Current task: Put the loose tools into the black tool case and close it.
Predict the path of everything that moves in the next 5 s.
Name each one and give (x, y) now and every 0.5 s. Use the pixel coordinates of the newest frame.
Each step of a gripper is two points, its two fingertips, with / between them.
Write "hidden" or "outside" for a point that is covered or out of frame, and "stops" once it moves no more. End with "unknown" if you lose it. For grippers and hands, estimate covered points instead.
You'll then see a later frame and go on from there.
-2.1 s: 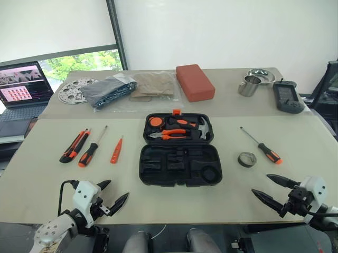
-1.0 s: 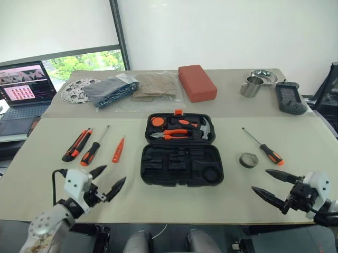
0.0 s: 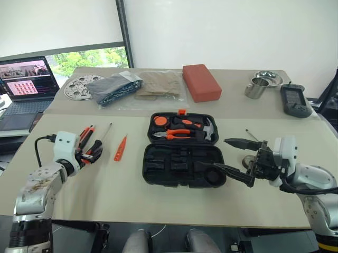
black and orange screwdriver: (97, 145) (96, 145) (135, 131) (176, 147) (177, 149) (178, 150) (178, 150) (179, 149) stops
black and orange screwdriver: (268, 150) (267, 150) (270, 151) (271, 152) (271, 152) (272, 152) (271, 152) (273, 152) (274, 153) stops
orange and black utility knife: (80, 143) (79, 143) (82, 141) (82, 141) (83, 141) (84, 141) (84, 141) (86, 140) (87, 140) stops
left gripper: (86, 151)/(102, 148) (89, 152)/(98, 153) (126, 135)/(130, 141) (164, 141)/(163, 151) (168, 144)/(165, 153) (172, 139)/(170, 152) (190, 133)/(190, 137) (187, 142)/(187, 144) (185, 150)/(184, 152) (187, 137)/(187, 140) (185, 144)/(184, 147)
right gripper: (223, 140)/(213, 164) (225, 139)/(214, 162) (235, 147)/(224, 167) (245, 153)/(232, 172) (248, 151)/(234, 170) (248, 149)/(234, 169) (251, 150)/(237, 169) (252, 151)/(238, 170) (253, 152)/(239, 171) (256, 152)/(240, 172) (256, 154)/(241, 173)

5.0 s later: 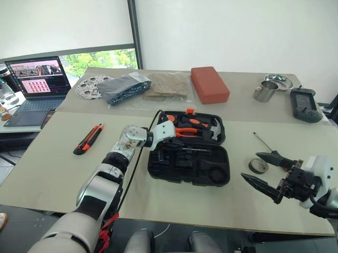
black and orange screwdriver: (276, 154) (275, 153) (274, 152) (274, 152) (274, 151) (273, 150) (259, 147) (203, 142) (195, 152) (194, 154) (193, 155)
orange and black utility knife: (89, 140) (89, 140) (86, 140) hidden hidden hidden hidden hidden (81, 141) stops
left gripper: (185, 144)/(184, 147) (186, 143)/(185, 146) (174, 118)/(177, 139) (166, 124)/(169, 148) (164, 127)/(166, 150) (161, 127)/(164, 150) (154, 128)/(157, 152) (132, 135)/(137, 158) (126, 137)/(133, 162) stops
right gripper: (256, 154)/(241, 173) (265, 153)/(248, 169) (292, 148)/(275, 155) (280, 150)/(270, 153) (280, 150)/(271, 152) (281, 150)/(272, 154) (268, 148)/(261, 153) (213, 140)/(211, 149) (204, 145)/(204, 156) (197, 138)/(196, 152) (187, 148)/(187, 151)

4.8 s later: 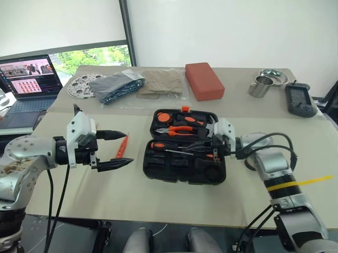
orange voltage tester pen: (122, 148) (121, 148) (120, 148) (122, 148) (123, 147) (120, 142) (160, 131) (173, 152) (174, 155) (173, 157) (172, 158)
left gripper: (127, 135)/(134, 159) (125, 135)/(133, 160) (111, 140)/(126, 157) (117, 146)/(136, 149) (119, 146)/(130, 146) (117, 140)/(126, 140) (158, 129)/(161, 136) (170, 145)/(167, 156) (175, 151)/(172, 159) (175, 152)/(172, 161) (177, 146)/(173, 160)
right gripper: (186, 146)/(186, 149) (188, 151)/(188, 154) (191, 135)/(191, 138) (201, 136)/(200, 141) (209, 137)/(206, 143) (215, 134)/(210, 151) (230, 137)/(221, 158) (246, 143)/(237, 163) (256, 151)/(250, 173) (256, 147)/(249, 169) (256, 146)/(249, 166)

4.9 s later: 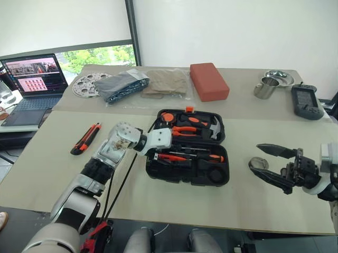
orange and black utility knife: (86, 139) (86, 139) (86, 139) (87, 139) (87, 139) (87, 139) (85, 139) (86, 139) (87, 139) (90, 138) (97, 136)
left gripper: (176, 149)/(172, 165) (181, 134)/(180, 140) (176, 151)/(175, 154) (177, 154)/(176, 157) (177, 153)/(176, 155) (174, 142)/(174, 145) (126, 119)/(137, 125) (82, 127)/(99, 132) (75, 140)/(92, 144) (79, 141)/(96, 144) (90, 139)/(103, 142)

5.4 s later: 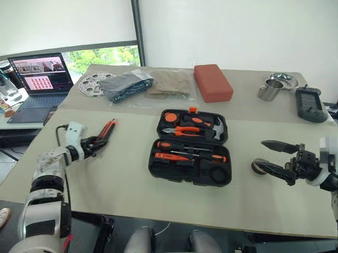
orange and black utility knife: (104, 135) (142, 132) (172, 159) (177, 170) (177, 171) (177, 171) (178, 171) stops
left gripper: (98, 138)/(108, 141) (134, 131)/(140, 141) (165, 152)/(163, 166) (171, 160)/(166, 176) (178, 152)/(172, 164) (189, 154)/(186, 158) (193, 161)/(191, 164) (193, 164)/(191, 167) (194, 167)/(192, 170) (198, 167)/(195, 170) (205, 164)/(203, 167)
right gripper: (261, 142)/(254, 162) (261, 146)/(256, 166) (262, 148)/(256, 168) (261, 150)/(255, 170) (261, 150)/(254, 169) (261, 148)/(254, 169) (262, 149)/(255, 170) (264, 151)/(258, 172) (266, 153)/(260, 174) (267, 154)/(261, 175) (269, 155)/(262, 176)

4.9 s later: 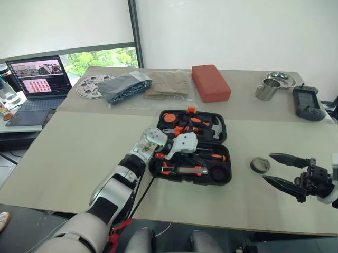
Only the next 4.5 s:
black and orange screwdriver: (183, 148) (183, 148) (183, 148) (183, 148) (184, 148) (183, 148) (183, 148) (180, 148) (171, 148) (171, 147)
black and orange screwdriver: (199, 156) (199, 156) (199, 156) (200, 157) (200, 157) (200, 157) (200, 157) (196, 156) (186, 155) (186, 154)
orange voltage tester pen: (173, 158) (173, 158) hidden hidden hidden hidden hidden hidden (159, 159) (161, 158)
orange and black utility knife: (181, 170) (179, 171) (179, 171) (180, 171) (180, 171) (180, 171) (180, 171) (177, 171) (168, 171) (168, 170)
left gripper: (206, 164)/(204, 167) (201, 166)/(199, 168) (199, 164)/(197, 167) (196, 164)/(193, 167) (195, 165)/(193, 168) (193, 166)/(191, 169) (193, 166)/(191, 168) (191, 160)/(189, 163) (182, 147)/(182, 150) (159, 149)/(158, 152)
right gripper: (269, 155)/(262, 176) (269, 155)/(262, 176) (269, 155)/(262, 176) (269, 154)/(262, 176) (269, 154)/(262, 175) (269, 153)/(262, 174) (270, 154)/(263, 174) (269, 154)/(262, 174) (266, 155)/(258, 174) (259, 155)/(249, 172)

